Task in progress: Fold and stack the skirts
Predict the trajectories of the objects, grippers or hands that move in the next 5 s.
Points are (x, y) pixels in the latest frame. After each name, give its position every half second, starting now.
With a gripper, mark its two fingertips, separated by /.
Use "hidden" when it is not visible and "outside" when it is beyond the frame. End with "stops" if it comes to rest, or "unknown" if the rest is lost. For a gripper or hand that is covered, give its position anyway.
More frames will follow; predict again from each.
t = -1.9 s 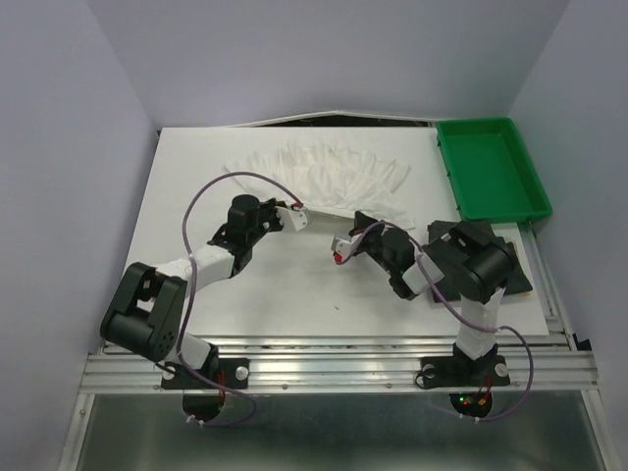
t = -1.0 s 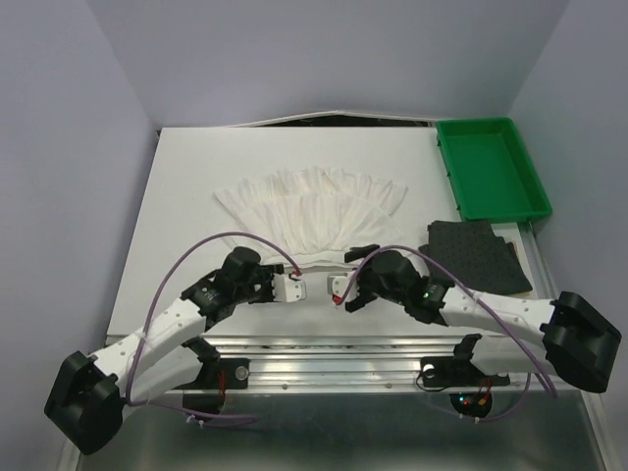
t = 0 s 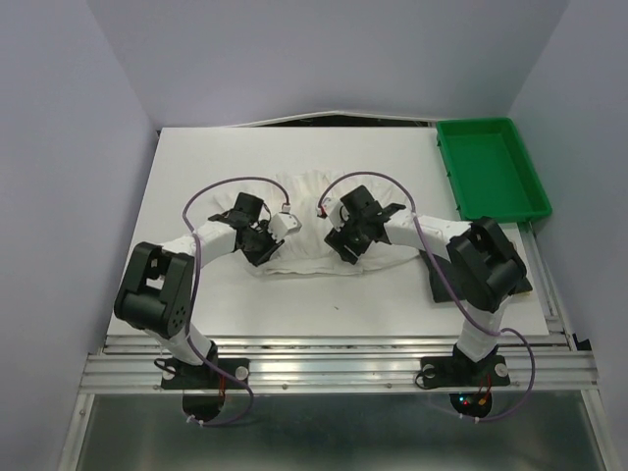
white pleated skirt: (313, 225) (315, 238) stops
robot's left gripper: (266, 258)/(268, 262) (273, 283)/(275, 289) (275, 247)/(279, 255) (271, 245)/(276, 254) stops
robot's right gripper: (344, 259)/(355, 242) (345, 247)/(357, 229) (367, 198)/(383, 184) (352, 211)/(365, 200) (355, 218)/(359, 215) (358, 204)/(358, 204) (356, 212)/(366, 205) (358, 217)/(361, 214) (347, 209)/(347, 209) (338, 211)/(352, 197) (344, 215)/(345, 215)

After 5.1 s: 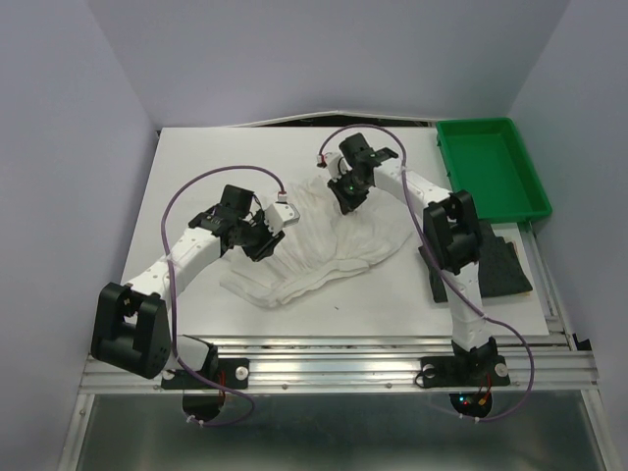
white pleated skirt: (315, 240) (309, 241) (299, 245) (296, 250) (298, 241) (302, 233) (308, 229) (310, 228) (315, 224) (316, 224) (306, 231)
robot's left gripper: (268, 245)/(273, 253) (265, 244)/(270, 252) (243, 238)/(249, 243) (228, 240)/(235, 245) (217, 252)/(219, 255) (265, 280)/(265, 282) (268, 253)/(272, 263) (257, 268)/(260, 279) (257, 270)/(263, 294) (253, 273)/(262, 297) (246, 281)/(246, 281)
robot's right gripper: (343, 213)/(343, 213) (327, 197)/(327, 197) (285, 204)/(285, 204) (291, 241)/(306, 224) (329, 237)/(341, 225) (321, 213)/(331, 202) (335, 216)/(343, 211) (350, 239)/(363, 230) (350, 283)/(355, 251) (350, 293)/(345, 265) (339, 271)/(339, 270)

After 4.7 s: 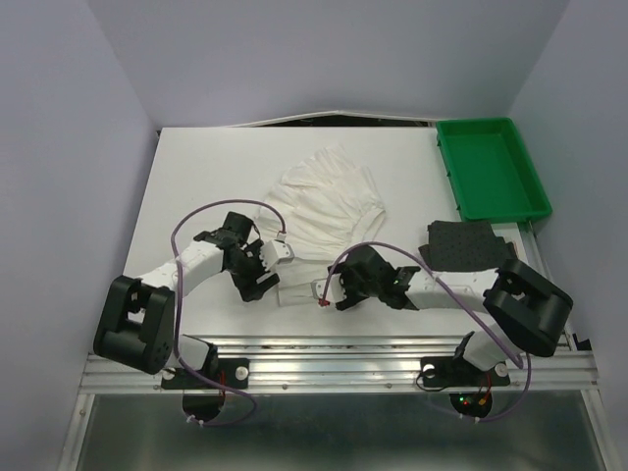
white pleated skirt: (316, 224) (300, 237) (284, 249) (296, 243) (306, 238) (304, 238) (302, 229) stops
robot's left gripper: (252, 275)/(261, 297) (230, 276)/(230, 276) (216, 244)/(216, 244) (262, 170)/(262, 170) (310, 180)/(310, 180) (307, 185)/(307, 185) (276, 163)/(276, 163) (280, 175)/(280, 175) (302, 175)/(302, 175) (294, 150)/(307, 162) (290, 222)/(301, 236)
robot's right gripper: (345, 286)/(341, 266) (322, 265)/(322, 265) (316, 275)/(316, 275) (342, 253)/(342, 253) (356, 268)/(356, 268) (356, 264)/(356, 264) (351, 246)/(351, 246) (346, 253)/(346, 253) (349, 256)/(349, 256) (348, 249)/(363, 250) (351, 228)/(367, 226)

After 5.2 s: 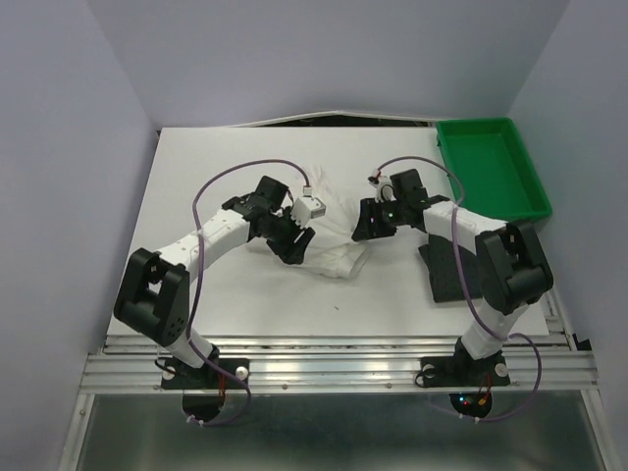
white pleated skirt: (306, 231) (306, 231) (306, 231) (308, 232) (310, 232) (314, 230) (316, 228) (316, 226) (316, 224) (310, 231) (314, 243)
robot's left gripper: (292, 248)/(302, 261) (304, 254)/(304, 254) (307, 209)/(314, 218) (299, 242)/(309, 252) (309, 242)/(309, 242) (323, 205)/(323, 205) (314, 217)/(322, 226) (281, 180)/(302, 211) (319, 269)/(322, 303) (337, 273)/(337, 299) (334, 279)/(334, 279)
robot's right gripper: (352, 238)/(363, 237) (352, 241)/(360, 240) (353, 244)/(361, 242) (352, 246)/(361, 245) (353, 247)/(362, 246) (353, 248)/(361, 246) (358, 267)/(359, 267) (360, 248)/(376, 248) (341, 224)/(351, 220) (321, 237)/(327, 234) (329, 261)/(333, 259)

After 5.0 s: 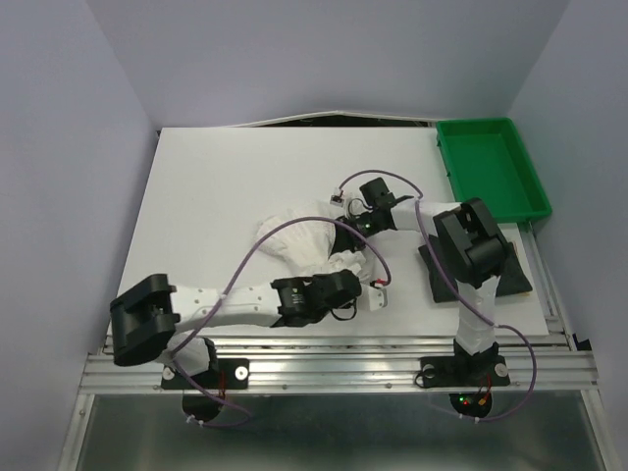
white pleated skirt: (314, 243) (320, 252) (325, 261) (329, 266) (329, 264) (330, 263) (330, 261) (330, 259) (328, 254) stops
robot's left gripper: (334, 279)/(334, 279) (332, 302)/(332, 302) (327, 290)/(327, 290) (313, 249)/(313, 249) (317, 238)/(317, 238) (314, 238)/(314, 238) (314, 230)/(314, 230) (316, 233)/(316, 233) (320, 231)/(321, 232) (304, 221)/(319, 228) (310, 219)/(323, 223)
robot's right gripper: (329, 261)/(333, 259) (303, 208)/(310, 201) (307, 243)/(311, 240) (311, 257)/(314, 255) (305, 241)/(312, 237) (313, 230)/(315, 230) (314, 240)/(314, 240) (321, 220)/(327, 220) (378, 177)/(390, 178) (348, 204)/(353, 208) (330, 232)/(334, 235)

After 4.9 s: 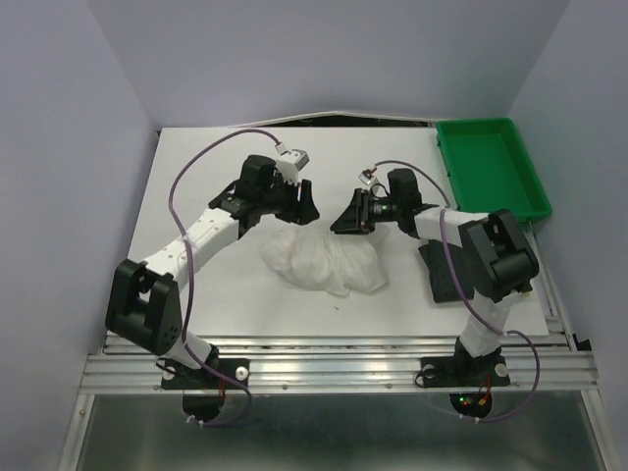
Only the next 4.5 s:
white pleated skirt: (326, 256) (326, 251) (326, 250) (325, 250) (325, 249) (325, 249) (327, 247) (329, 245) (345, 244) (382, 234)
robot's left gripper: (305, 210)/(320, 215) (312, 253)/(319, 251) (298, 229)/(317, 230) (252, 241)/(275, 236) (271, 256)/(287, 246) (286, 256)/(300, 247) (286, 254)/(297, 247) (288, 250)/(300, 244) (309, 249)/(309, 249) (345, 241)/(345, 241)
robot's right gripper: (329, 228)/(333, 230) (326, 234)/(331, 237) (329, 205)/(347, 206) (360, 239)/(382, 247) (351, 244)/(367, 254) (347, 237)/(362, 245) (364, 237)/(388, 243) (347, 233)/(367, 238) (359, 238)/(359, 238) (385, 221)/(385, 221)

